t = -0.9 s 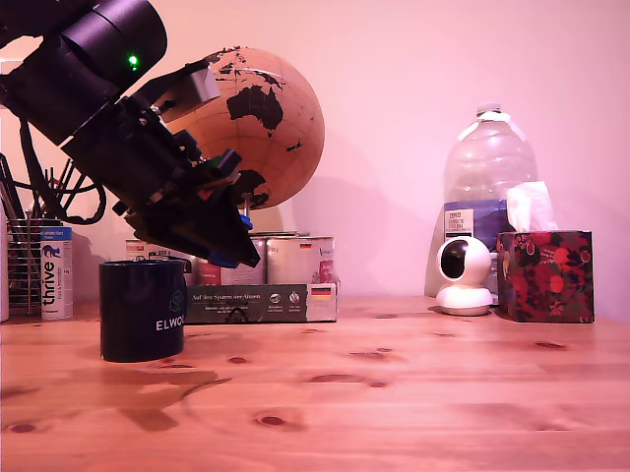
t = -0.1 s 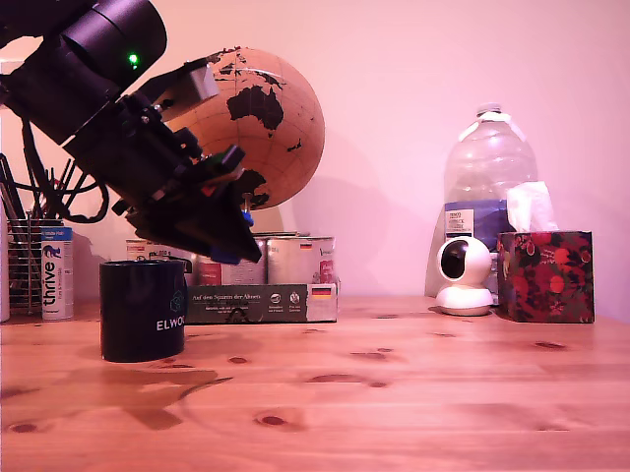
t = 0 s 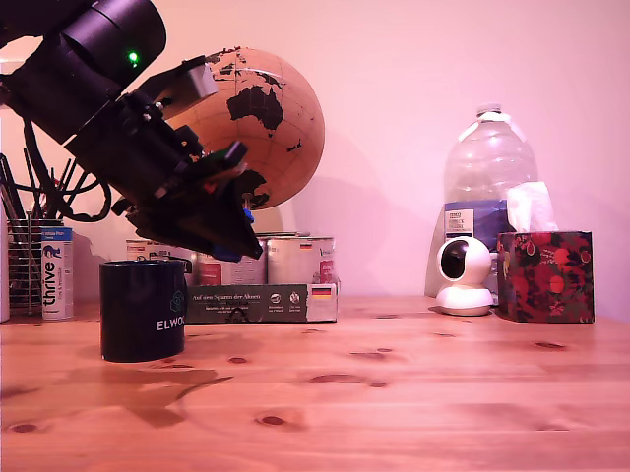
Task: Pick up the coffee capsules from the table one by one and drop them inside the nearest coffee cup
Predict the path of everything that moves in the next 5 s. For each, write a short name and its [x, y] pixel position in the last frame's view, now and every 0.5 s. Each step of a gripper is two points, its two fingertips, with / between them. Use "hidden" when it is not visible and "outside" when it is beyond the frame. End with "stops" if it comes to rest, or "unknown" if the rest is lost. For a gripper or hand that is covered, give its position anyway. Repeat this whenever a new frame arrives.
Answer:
blue coffee capsule: [232, 238] [208, 218] [145, 178] [110, 181] [105, 184] [111, 193] [119, 212] [126, 231] [129, 236] hidden hidden
gripper: [242, 260]/[259, 257] [219, 236]/[236, 232] [147, 200]/[165, 196] [118, 200]/[136, 196] [110, 188]/[128, 185] [114, 223]/[132, 221] [127, 246]/[144, 245] [130, 256]/[147, 255] [131, 253]/[151, 252] [131, 248]/[168, 246] [156, 193]/[160, 193]

